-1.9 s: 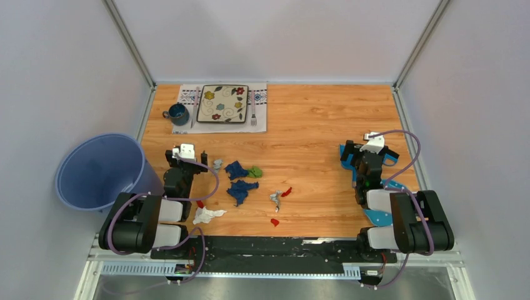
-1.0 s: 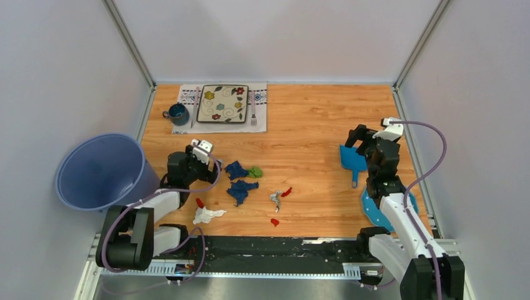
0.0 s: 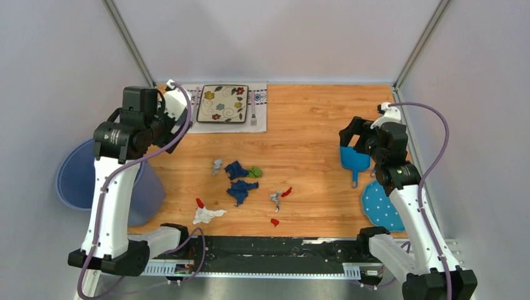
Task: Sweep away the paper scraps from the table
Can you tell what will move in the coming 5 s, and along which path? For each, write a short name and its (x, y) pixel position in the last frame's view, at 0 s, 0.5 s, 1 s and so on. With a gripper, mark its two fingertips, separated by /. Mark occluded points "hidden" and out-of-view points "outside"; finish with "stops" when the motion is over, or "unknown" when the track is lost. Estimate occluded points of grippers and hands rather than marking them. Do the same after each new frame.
large blue bin: (108, 177) (108, 177) (108, 177) (121, 160) (168, 115) (224, 133) (251, 129) (257, 122) (284, 103) (330, 88) (332, 89)
robot's left gripper: (147, 121)/(173, 138) (128, 153)/(156, 167) (137, 174)/(151, 180) (154, 177)/(155, 178) (178, 142)/(179, 143) (226, 167)/(226, 169) (247, 167)/(246, 169) (243, 162)/(243, 164) (252, 112)/(257, 138) (232, 120)/(244, 141) (232, 131)/(244, 152)
robot's right gripper: (340, 132)/(363, 137) (336, 136)/(358, 140) (336, 136)/(358, 139) (331, 130)/(352, 133) (280, 90)/(300, 81) (235, 70)/(261, 59) (266, 102)/(290, 87) (278, 106)/(279, 105) (316, 87)/(318, 87) (361, 84)/(363, 84) (353, 84)/(371, 89)

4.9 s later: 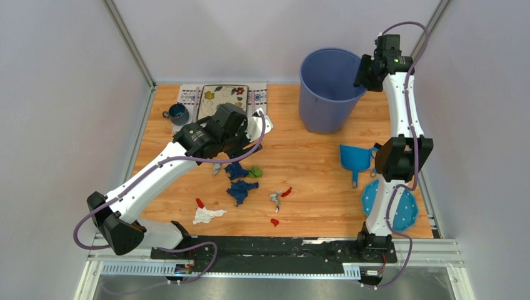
blue dustpan: (355, 161) (355, 161) (355, 161) (355, 161) (353, 165) (326, 162) (289, 153) (286, 149) stops
blue hand brush: (383, 157) (383, 157) (383, 157) (383, 157) hidden hidden (398, 163) stops
robot's left gripper: (232, 131)/(244, 152) (233, 131)/(245, 151) (227, 146)/(240, 164) (224, 151)/(238, 168) (223, 150)/(236, 167) (220, 149)/(234, 166) (215, 147)/(229, 164) stops
robot's right gripper: (357, 85)/(368, 89) (368, 63)/(395, 69) (355, 127)/(383, 131) (338, 158)/(351, 158) (341, 163)/(341, 163) (306, 150)/(306, 150) (275, 149)/(276, 149) (263, 147)/(278, 148) (321, 137)/(340, 141) (384, 153)/(401, 167) (378, 147)/(395, 156)

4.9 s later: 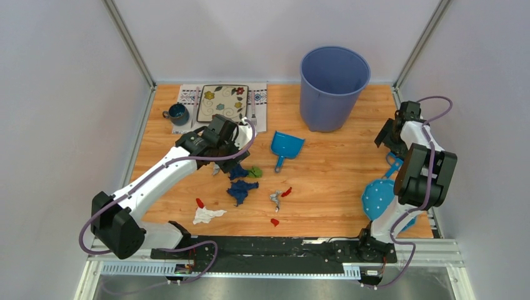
blue hand brush: (398, 163) (398, 163) (384, 161) (355, 164) (322, 171) (284, 185) (249, 196) (244, 196) (240, 196) (246, 186) (257, 178)
robot's left gripper: (218, 147)/(231, 164) (216, 147)/(229, 164) (216, 147)/(228, 164) (217, 156)/(228, 174) (231, 161)/(239, 179) (233, 165)/(234, 190) (222, 174)/(219, 201) (228, 177)/(222, 198) (230, 186)/(229, 188) (229, 181)/(229, 183) (250, 190)/(251, 191)
robot's right gripper: (380, 146)/(396, 156) (376, 150)/(391, 158) (376, 151)/(377, 152) (343, 156)/(344, 156) (308, 161)/(308, 161) (268, 175)/(268, 175) (238, 195)/(238, 195) (230, 195)/(230, 195) (227, 196)/(227, 196) (246, 171)/(256, 157) (285, 177)/(293, 156)

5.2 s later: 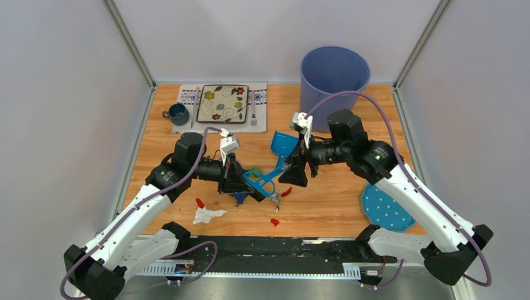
blue dustpan: (286, 148) (286, 148) (286, 148) (286, 148) (286, 148) (286, 148) (288, 149) (281, 135) (247, 106) (174, 90) (175, 97)
blue hand brush: (263, 181) (263, 181) (263, 181) (271, 175) (311, 148) (329, 152) (331, 155) (318, 156) (281, 162) (189, 205) (208, 201)
white paper scrap: (207, 215) (207, 215) (207, 215) (207, 215) (207, 215) (207, 215) (207, 215) (207, 215) (207, 215) (207, 215) (226, 209)
robot's left gripper: (254, 189)/(254, 189) (254, 187)/(254, 187) (254, 186)/(254, 187) (253, 177)/(256, 188) (250, 144)/(262, 158) (265, 160)/(277, 173) (273, 159)/(284, 171) (271, 167)/(271, 167) (231, 128)/(231, 128) (160, 121)/(160, 121) (158, 124)/(158, 124)
robot's right gripper: (279, 179)/(284, 162) (275, 176)/(277, 168) (274, 172)/(275, 167) (277, 167)/(277, 166) (321, 143)/(322, 143) (334, 147)/(335, 147) (335, 150)/(336, 150) (335, 151)/(336, 151) (289, 157)/(290, 156) (192, 192)/(193, 192) (211, 189)/(212, 188)

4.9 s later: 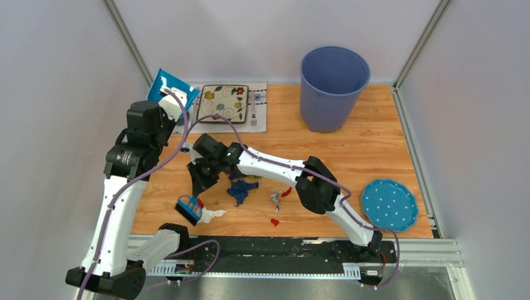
blue dustpan: (172, 94) (183, 103) (178, 129) (174, 136) (206, 171) (220, 187) (225, 187) (231, 184) (233, 183) (225, 182) (229, 172)
blue hand brush: (190, 208) (259, 183) (228, 173) (211, 165) (252, 163) (275, 137) (262, 157) (236, 160) (255, 135) (260, 146) (250, 142)
white paper scrap: (210, 215) (274, 189) (279, 188) stops
red paper scrap: (200, 203) hidden (268, 177) (268, 177) (268, 177) (268, 177) (263, 184) stops
thin red paper scrap: (287, 192) (298, 196) (305, 196) stops
grey paper scrap: hidden (217, 166) hidden (219, 165) (254, 167) (254, 167) hidden hidden hidden hidden hidden
twisted grey paper scrap: (276, 200) (286, 193) (295, 191) stops
dark blue paper scrap: (236, 171) (247, 163) (250, 162) (250, 162) (268, 160) (268, 159) (251, 173) (235, 187) (233, 191) (225, 188) (230, 178)
larger dark blue paper scrap: (241, 191) (276, 177) (285, 172) stops
green paper scrap: (255, 172) (264, 155) (269, 150) (270, 149) hidden (275, 146) hidden (244, 168) (246, 159) (247, 153) (242, 156)
robot's left gripper: (158, 124)/(158, 124) (166, 130)/(166, 130) (161, 154)/(161, 154) (156, 158)/(156, 158) (186, 183)/(186, 183) (198, 198)/(198, 198) (204, 195)/(204, 195) (210, 195)/(210, 195) (211, 196)/(211, 196) (205, 195)/(205, 195) (208, 186)/(208, 186)
robot's right gripper: (196, 192)/(197, 192) (267, 172)/(268, 171) (244, 163)/(245, 163) (221, 152)/(221, 152) (260, 153)/(261, 153) (278, 124)/(279, 124) (266, 148)/(267, 148) (237, 157)/(237, 157) (261, 127)/(262, 126) (261, 138)/(262, 137) (245, 146)/(245, 145)

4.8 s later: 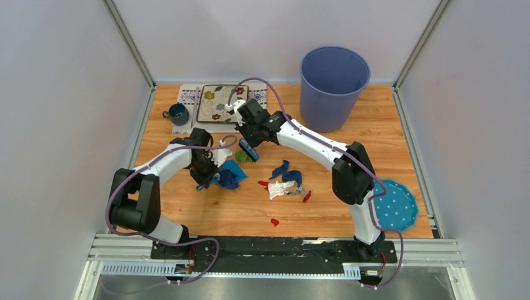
large blue bin: (334, 87) (334, 87) (334, 87) (334, 87) (332, 87) (323, 87) (315, 86) (313, 85) (308, 92) (297, 109) (292, 111)
blue dustpan: (227, 174) (234, 169) (239, 162) (239, 155) (235, 149) (232, 138) (231, 135) (231, 137) (231, 135) (231, 120) (233, 98)
blue hand brush: (249, 148) (252, 130) (281, 98) (319, 69) (317, 73) (310, 84) (314, 87) hidden hidden hidden (288, 88)
dark blue paper scrap: (228, 179) (234, 175) (238, 171) (235, 166) (230, 160) (228, 151) (226, 149) (226, 150) (226, 148) (225, 136) (227, 114)
green paper scrap: (242, 156) (242, 157) (241, 156) (236, 152) (232, 146) (230, 136) (229, 132) (229, 134) (229, 132) (227, 119) (228, 97)
robot's left gripper: (207, 186)/(207, 186) (211, 184)/(211, 184) (225, 181)/(225, 181) (222, 177)/(222, 177) (216, 170)/(216, 170) (213, 158)/(213, 158) (212, 158)/(212, 158) (211, 160)/(211, 160) (211, 160)/(211, 160) (210, 144)/(210, 144) (211, 125)/(211, 125)
robot's right gripper: (251, 141)/(252, 140) (250, 139)/(251, 139) (281, 95)/(282, 94) (343, 48)/(344, 48) (318, 77)/(319, 77) (308, 88)/(309, 88) (325, 86)/(326, 85) (310, 97)/(311, 97) (303, 110)/(303, 109) (284, 122)/(284, 122) (286, 96)/(287, 95)

